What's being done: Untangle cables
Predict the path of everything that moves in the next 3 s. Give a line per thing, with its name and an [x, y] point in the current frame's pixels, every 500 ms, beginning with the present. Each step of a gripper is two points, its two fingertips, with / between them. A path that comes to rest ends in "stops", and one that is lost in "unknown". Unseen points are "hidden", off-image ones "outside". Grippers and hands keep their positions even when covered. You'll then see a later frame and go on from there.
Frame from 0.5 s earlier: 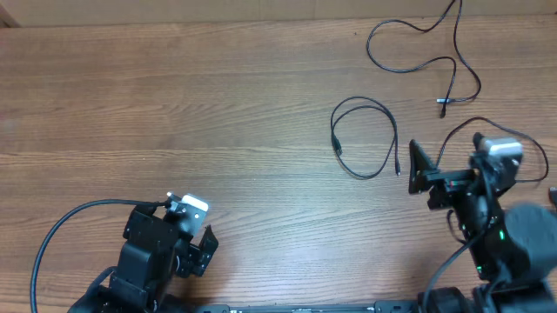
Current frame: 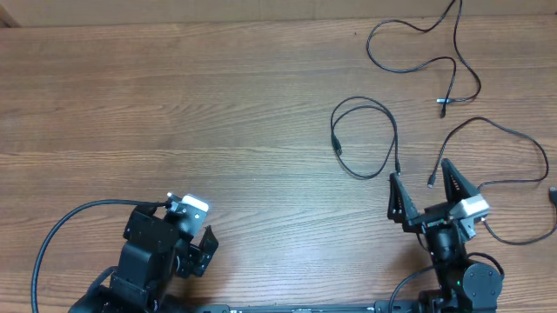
robot's left gripper: [159, 208]/[206, 228] [159, 207]/[207, 228] [159, 207]/[206, 228] [149, 140]/[210, 155] [159, 170]/[211, 181] [167, 179]/[214, 190] [167, 179]/[214, 190]
robot's right gripper: [395, 174]/[443, 161] [391, 180]/[435, 173] stops

